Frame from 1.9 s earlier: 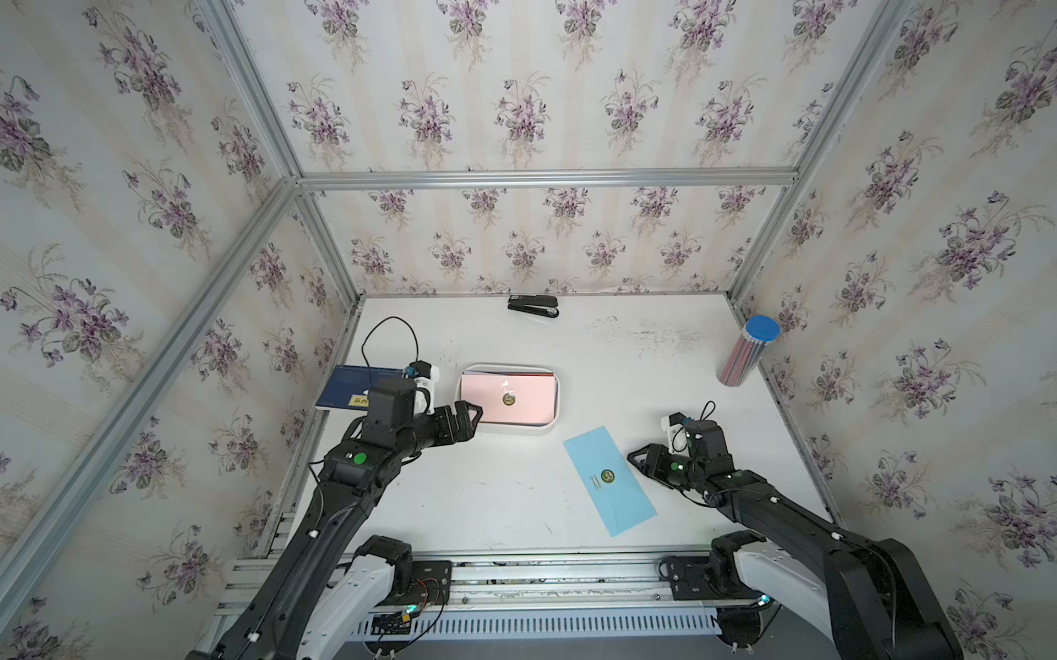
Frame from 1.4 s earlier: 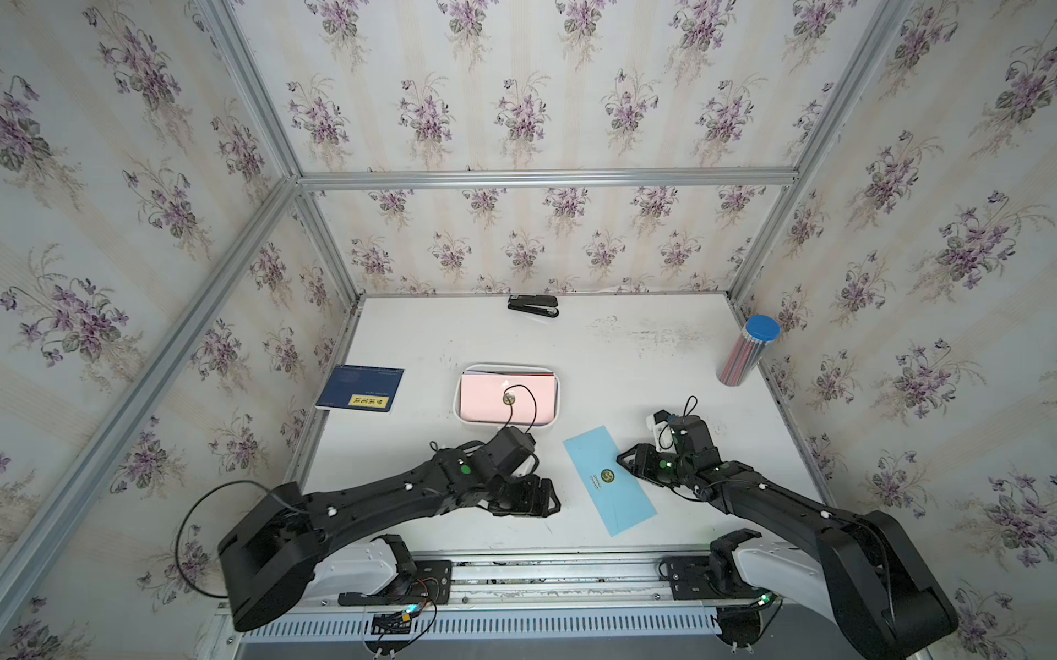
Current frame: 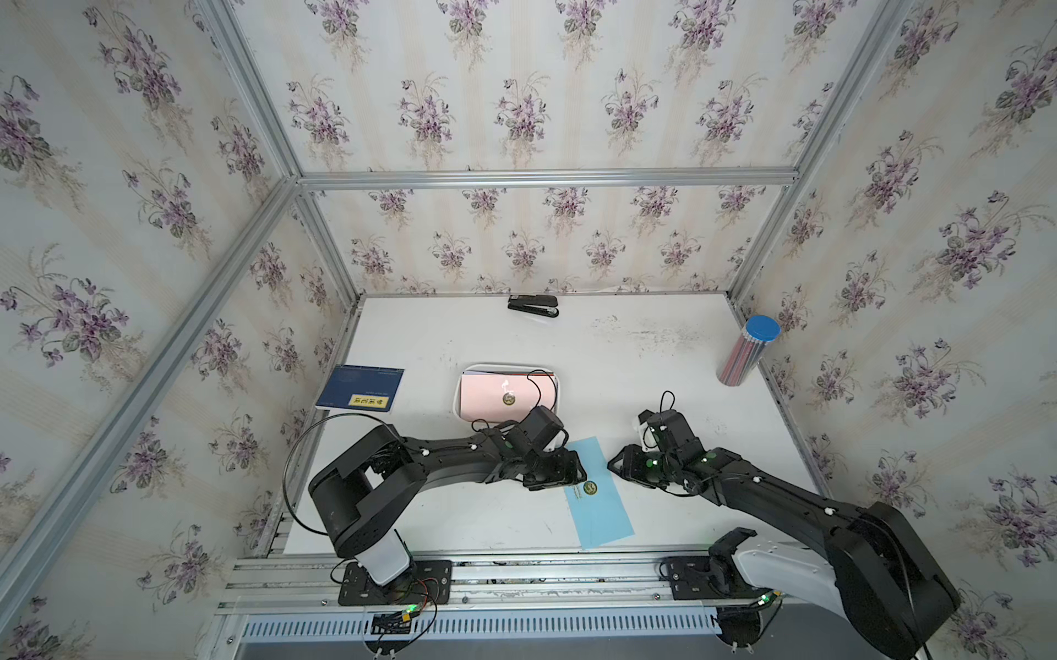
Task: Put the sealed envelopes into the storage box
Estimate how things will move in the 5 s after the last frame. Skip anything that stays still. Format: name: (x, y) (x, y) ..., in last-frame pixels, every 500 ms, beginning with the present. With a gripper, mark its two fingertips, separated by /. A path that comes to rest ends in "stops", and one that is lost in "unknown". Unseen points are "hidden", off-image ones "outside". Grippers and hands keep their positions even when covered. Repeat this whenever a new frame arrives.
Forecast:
robot's left gripper: (559, 483)/(585, 479) (560, 504)/(585, 504) (571, 502)/(591, 501) (571, 502)/(591, 500) (577, 497)/(596, 495) stops

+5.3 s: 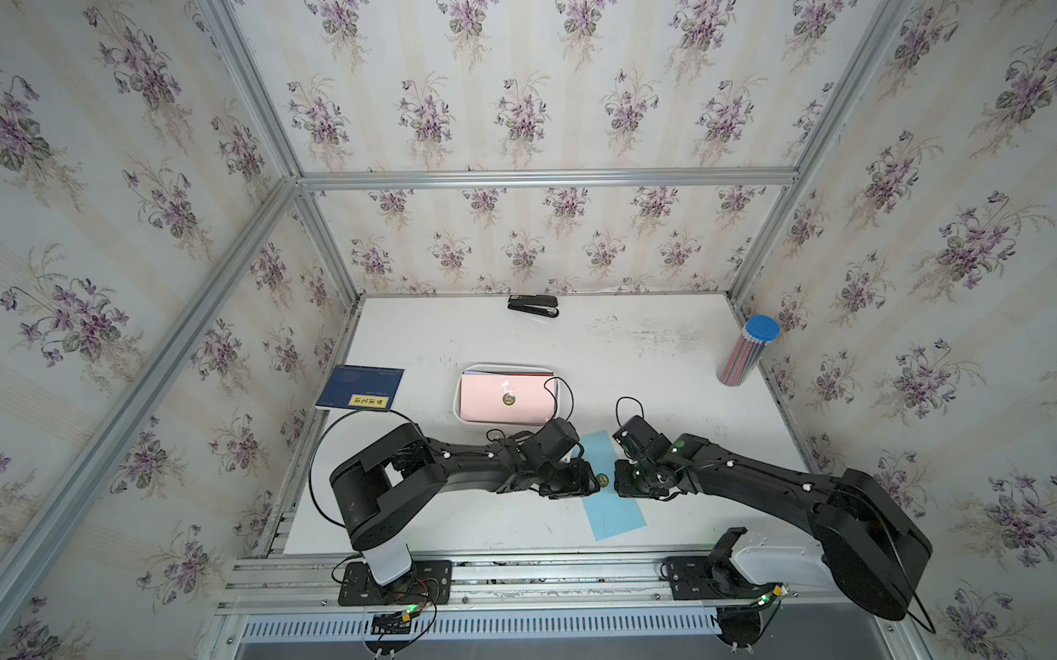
robot's left gripper: (575, 493)/(595, 491) (575, 493)/(595, 491) (574, 494)/(594, 492) (575, 494)/(594, 492) (573, 492)/(592, 490) (576, 493)/(595, 491) (586, 494)/(602, 492) (587, 494)/(603, 491) (579, 488)/(597, 485) (579, 507)/(598, 508) (597, 509)/(615, 509)
robot's right gripper: (616, 486)/(631, 487) (615, 490)/(632, 491) (610, 492)/(627, 494) (604, 493)/(618, 498) (616, 472)/(632, 475) (608, 475)/(624, 478) (600, 468)/(613, 472) (610, 466)/(622, 474) (622, 463)/(635, 471) (628, 482)/(641, 488) (610, 448)/(623, 454)

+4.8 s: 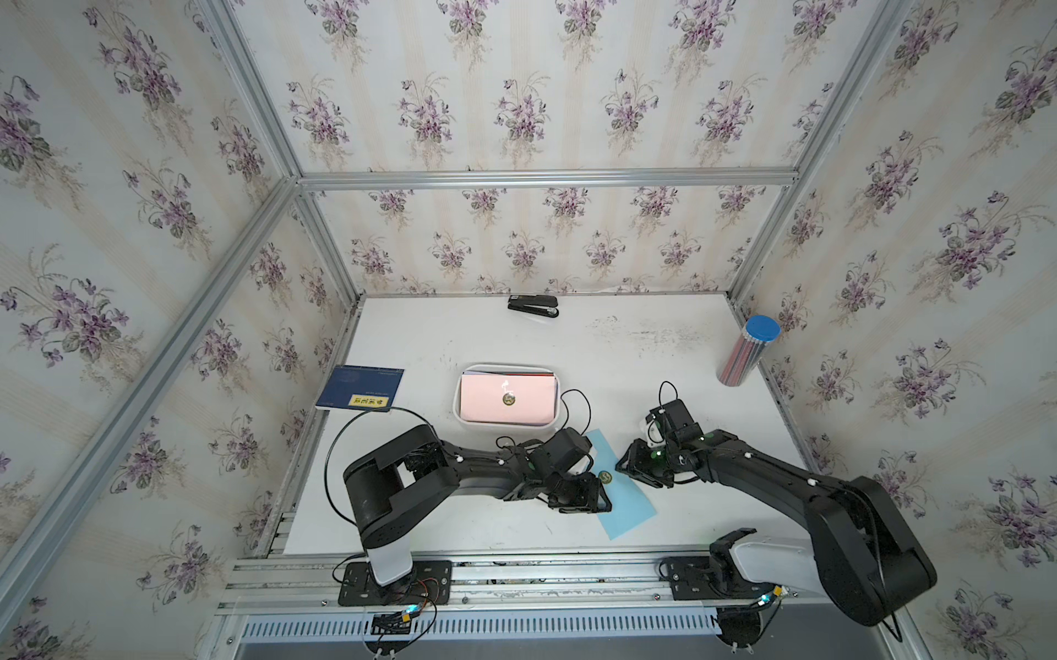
light blue envelope: (608, 483) (608, 465) (606, 460) (604, 459) (602, 459) (600, 458) (604, 452) (614, 442) (618, 408) (628, 373) (633, 380)
robot's left gripper: (590, 511)/(608, 511) (613, 494)/(631, 493) (597, 466)/(619, 468) (574, 456)/(597, 459) (556, 449)/(583, 453) (550, 443)/(577, 447) (556, 441)/(582, 444) (560, 440)/(585, 442) (550, 439)/(582, 432) (585, 414)/(610, 400) (612, 387)/(629, 377)
robot's right gripper: (617, 468)/(629, 474) (629, 412)/(642, 420) (652, 448)/(668, 458) (646, 452)/(661, 463) (641, 448)/(655, 459) (639, 448)/(653, 458) (635, 449)/(648, 460) (633, 452)/(637, 456) (647, 406)/(647, 406) (657, 380)/(657, 380) (657, 388)/(657, 388)

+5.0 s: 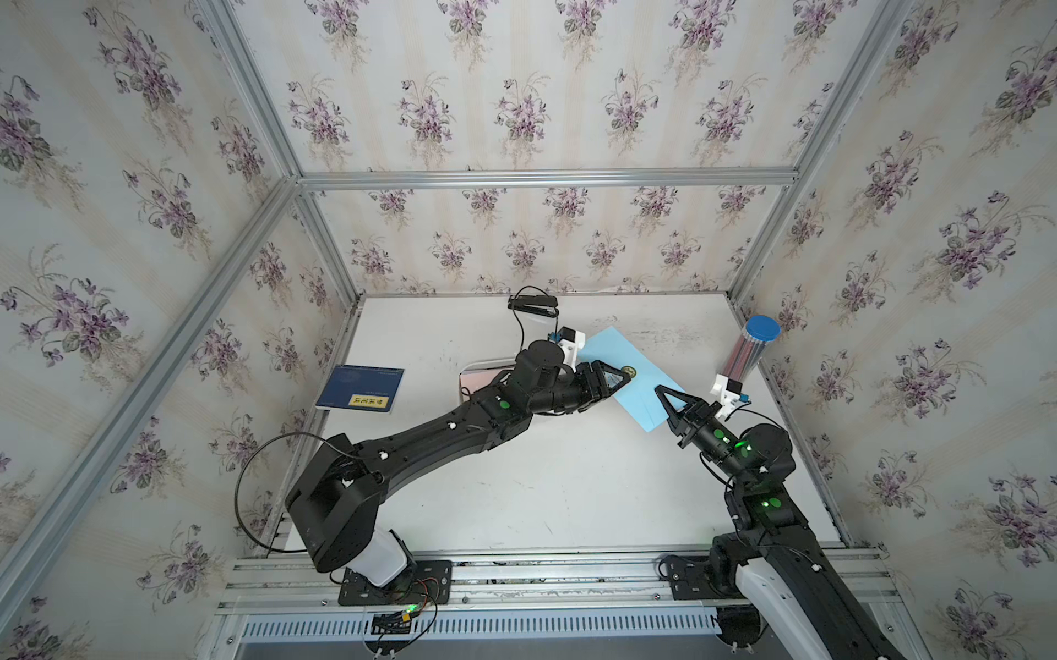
light blue envelope: (633, 380) (626, 375) (535, 356) (502, 381) (503, 387) stops
robot's left gripper: (612, 387)/(629, 377) (627, 378)/(627, 377) (536, 362)/(536, 362) (506, 386)/(506, 387) (504, 387)/(504, 388) (500, 392)/(500, 393) (499, 376)/(499, 387) (500, 346)/(504, 358) (509, 333)/(519, 336) (532, 359)/(541, 359) (538, 357)/(546, 358)
robot's right gripper: (657, 388)/(657, 388) (655, 388)/(652, 393) (641, 411)/(649, 422) (642, 421)/(652, 430) (642, 427)/(653, 437) stops

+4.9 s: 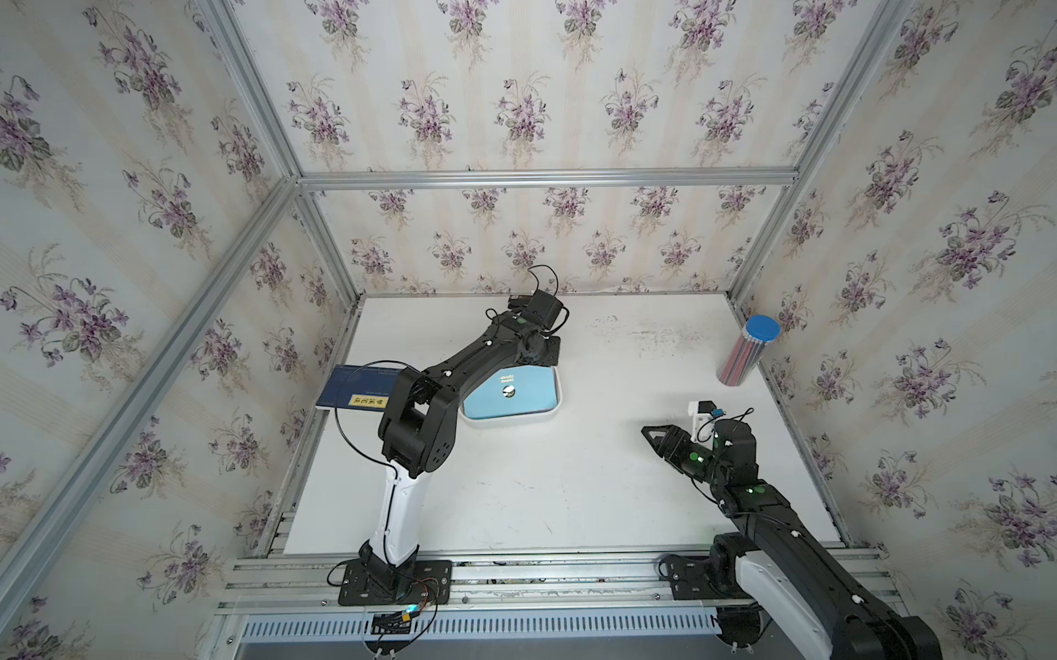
robot's left gripper: (539, 355)/(547, 356) (539, 366)/(549, 368) (518, 351)/(534, 352) (483, 368)/(497, 367) (477, 366)/(491, 365) (476, 361)/(489, 360) (472, 370)/(486, 369) (415, 374)/(460, 368) (386, 412)/(430, 410) (395, 395)/(436, 396) (411, 379)/(448, 385)
robot's right gripper: (644, 429)/(655, 438) (643, 432)/(654, 441) (643, 432)/(654, 442) (643, 432)/(654, 442) (643, 433)/(653, 443) (643, 432)/(653, 442) (643, 434)/(653, 444) (649, 411)/(664, 422) (681, 393)/(710, 401) (682, 402)/(717, 408) (678, 372)/(716, 377)

